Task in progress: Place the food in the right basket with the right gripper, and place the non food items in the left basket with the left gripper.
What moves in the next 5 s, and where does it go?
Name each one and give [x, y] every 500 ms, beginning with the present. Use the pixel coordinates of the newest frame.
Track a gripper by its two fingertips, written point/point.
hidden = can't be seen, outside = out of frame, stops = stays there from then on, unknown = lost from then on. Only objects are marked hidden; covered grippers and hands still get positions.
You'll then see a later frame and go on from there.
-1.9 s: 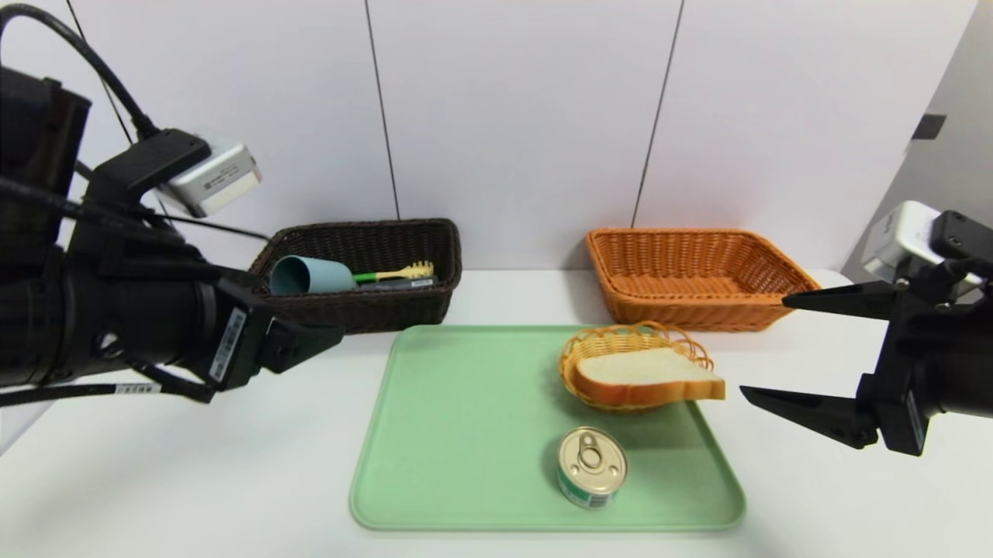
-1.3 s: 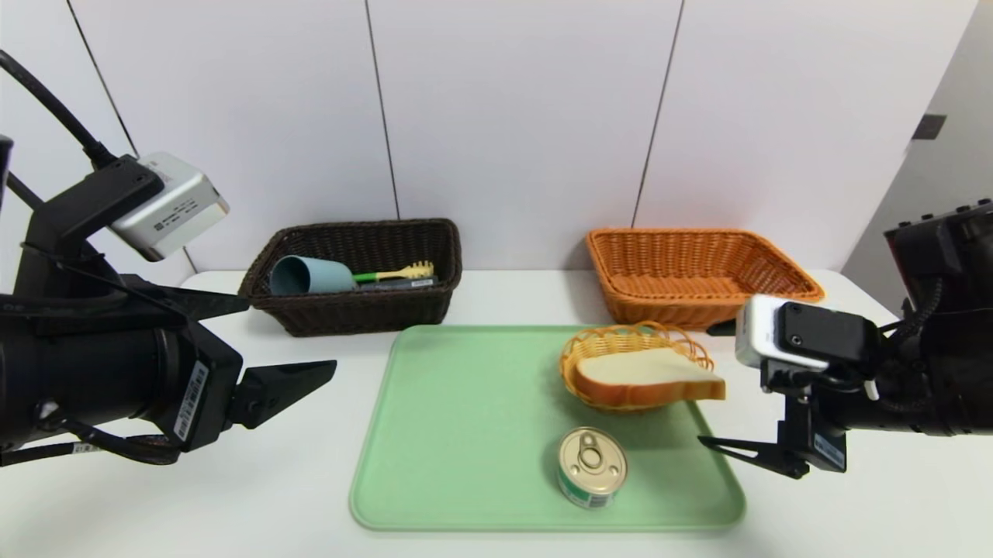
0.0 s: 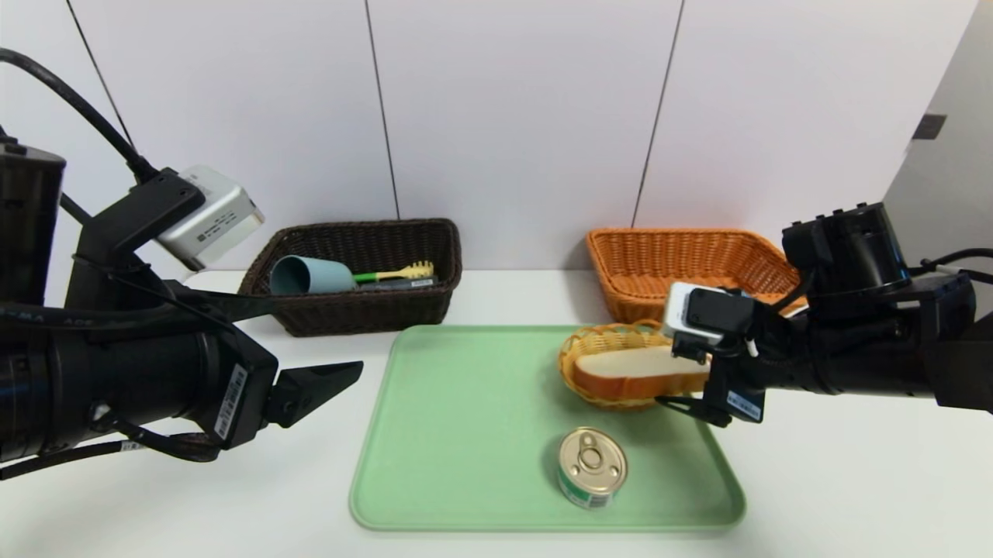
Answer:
slice of bread: [645, 372] [645, 370] [644, 369] [643, 365] [640, 358] [636, 345] [633, 319] [664, 238] [672, 241] [678, 250] [677, 259]
robot's right gripper: [666, 398]/[680, 314] [667, 386]/[683, 303] [668, 387]/[684, 304] [664, 389]/[679, 307] [662, 374]/[673, 318] [664, 351]/[664, 347] [667, 322]/[668, 319] [710, 242]/[712, 239] [743, 223]/[745, 220] [723, 250]/[724, 248] [706, 259]/[707, 257]

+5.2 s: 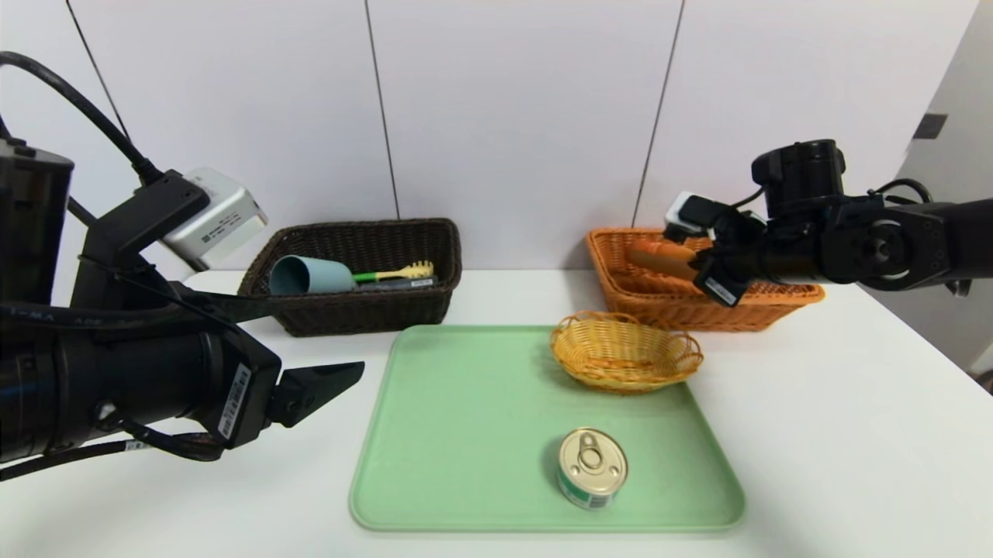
slice of bread: [673, 262] [669, 279] stops
robot's left gripper: [275, 311]/[358, 366] [276, 310]/[358, 365] [272, 305]/[356, 360] [288, 272]/[374, 324] [364, 259]/[451, 300] [393, 271]/[479, 314] [364, 299]/[444, 361] [351, 303]/[430, 371] stops
robot's right gripper: [702, 264]/[704, 261] [695, 273]/[718, 239] [732, 249]/[779, 206] [793, 244]/[864, 208] [842, 304]/[923, 283] [834, 363]/[906, 342] [771, 453]/[819, 389] [695, 505]/[729, 406] [651, 553]/[671, 438] [618, 532]/[641, 426] [588, 504]/[617, 414]

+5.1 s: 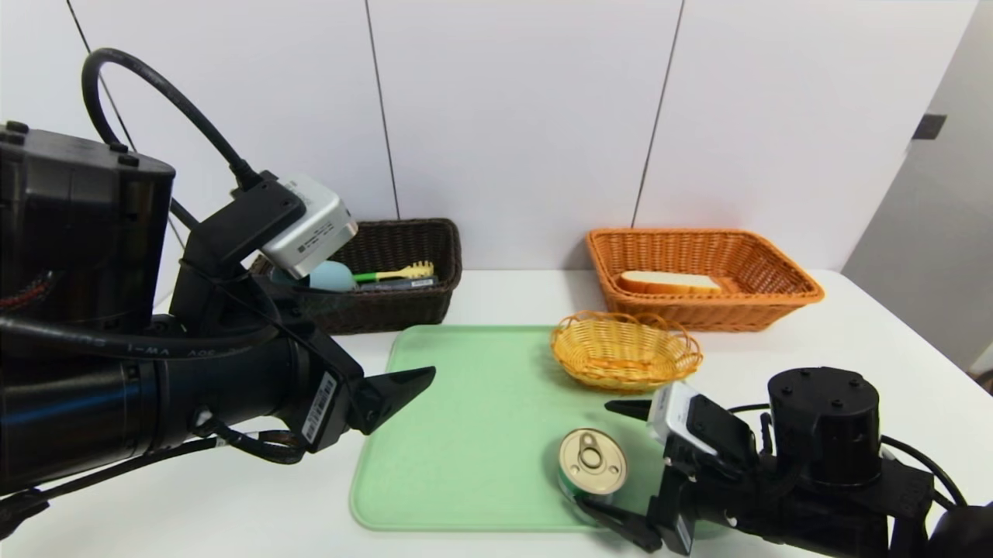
pull-tab food can: [591, 467] [592, 466] [594, 461] [593, 443] [592, 397] [593, 320] [644, 237] [686, 226] [710, 232] [724, 241] [719, 251]
robot's right gripper: [585, 502]/[615, 413] [580, 507]/[611, 424] [586, 492]/[605, 440] [584, 480]/[602, 434] [574, 431]/[596, 388] [573, 341]/[602, 310] [624, 248]/[661, 234] [668, 231]/[706, 223] [694, 240]/[731, 235] [710, 246]/[746, 242] [710, 245]/[746, 242]

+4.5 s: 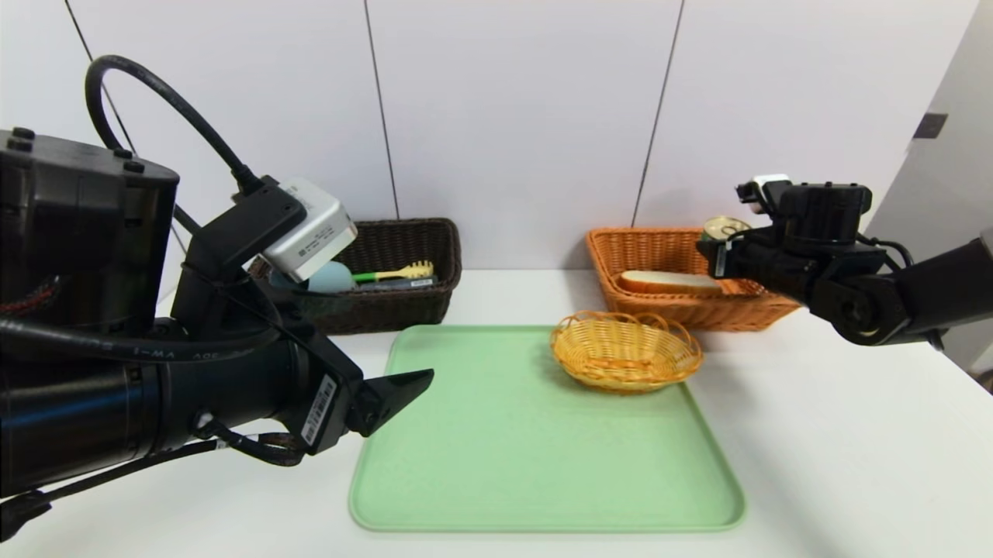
pull-tab food can: [725, 240] [719, 250] [714, 260] [711, 270] [735, 278] stops
robot's left gripper: [349, 307]/[428, 372] [348, 308]/[427, 373] [348, 308]/[427, 373] [348, 308]/[427, 373] [345, 304]/[424, 368] [292, 277]/[376, 327] [194, 279]/[291, 298] [127, 302]/[237, 318] [8, 398]/[133, 416] outside/[47, 477] outside/[55, 547]
robot's right gripper: [709, 246]/[746, 243] [710, 245]/[746, 241] [710, 245]/[746, 242] [705, 243]/[752, 241] [700, 236]/[759, 233] [715, 230]/[784, 227] [788, 225]/[882, 219] [936, 274]/outside outside outside outside

